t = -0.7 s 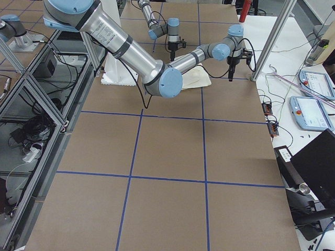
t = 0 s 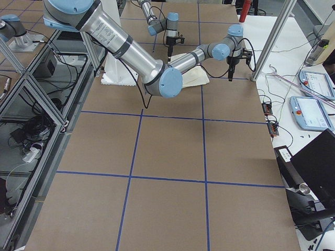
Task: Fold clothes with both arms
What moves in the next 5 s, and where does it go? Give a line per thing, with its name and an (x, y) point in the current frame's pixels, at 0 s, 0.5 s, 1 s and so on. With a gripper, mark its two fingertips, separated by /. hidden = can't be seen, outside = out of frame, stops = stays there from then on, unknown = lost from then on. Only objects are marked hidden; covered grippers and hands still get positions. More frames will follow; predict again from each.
robot's left gripper: (170, 59)/(169, 62) (169, 59)/(168, 61) (167, 56)/(166, 58) (171, 47)/(170, 49) (190, 31)/(187, 34) (202, 8)/(198, 13) outside outside outside outside outside
robot's right gripper: (232, 72)/(230, 81) (232, 72)/(230, 81) (232, 71)/(230, 80) (228, 74)/(226, 84) (222, 89)/(222, 100) (211, 116)/(213, 130) (192, 145)/(195, 163) (182, 154)/(184, 172) (178, 156)/(177, 174) stops

